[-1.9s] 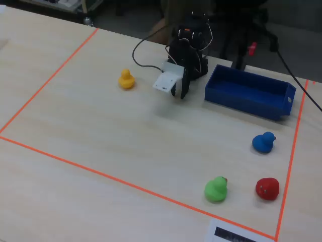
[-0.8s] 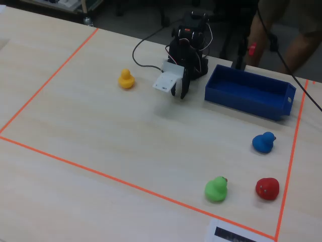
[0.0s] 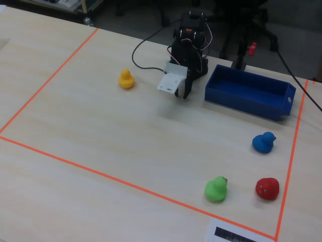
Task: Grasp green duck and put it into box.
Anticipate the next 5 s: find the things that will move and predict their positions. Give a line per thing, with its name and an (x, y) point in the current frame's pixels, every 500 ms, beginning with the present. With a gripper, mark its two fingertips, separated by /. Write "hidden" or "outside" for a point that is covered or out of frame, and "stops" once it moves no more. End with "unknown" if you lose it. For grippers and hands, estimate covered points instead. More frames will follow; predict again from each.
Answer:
green rubber duck: (216, 190) (216, 190) (216, 190) (216, 190) (216, 190) (216, 190) (216, 190) (215, 190) (215, 191) (213, 192) (217, 176)
black two-finger gripper: (177, 97)/(184, 99) (170, 95)/(185, 100) (162, 96)/(184, 102) (163, 105)/(189, 110) (182, 127)/(208, 128) (196, 147)/(222, 146) (199, 163)/(225, 162) (202, 180)/(228, 178) (206, 187)/(230, 185) (208, 188)/(224, 186) (211, 171)/(223, 170)

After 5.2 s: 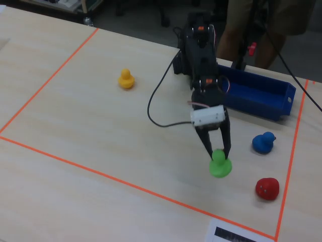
green rubber duck: (220, 164) (235, 111) (244, 93) (241, 93) (239, 91) (237, 86) (235, 81) (240, 87) (241, 89) stops
black two-finger gripper: (213, 160)/(226, 159) (231, 109)/(241, 108) (241, 91)/(250, 91) (238, 91)/(247, 91) (235, 89)/(245, 89) (234, 84)/(243, 85) (233, 79)/(242, 80) (232, 84)/(246, 85) (221, 96)/(228, 95) (186, 111)/(191, 110) (172, 102)/(176, 101)

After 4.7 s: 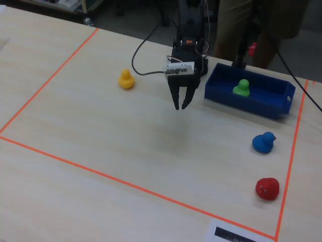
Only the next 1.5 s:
black two-finger gripper: (178, 109)/(183, 109) (168, 96)/(172, 96) (170, 100)/(174, 100) (175, 96)/(180, 97)

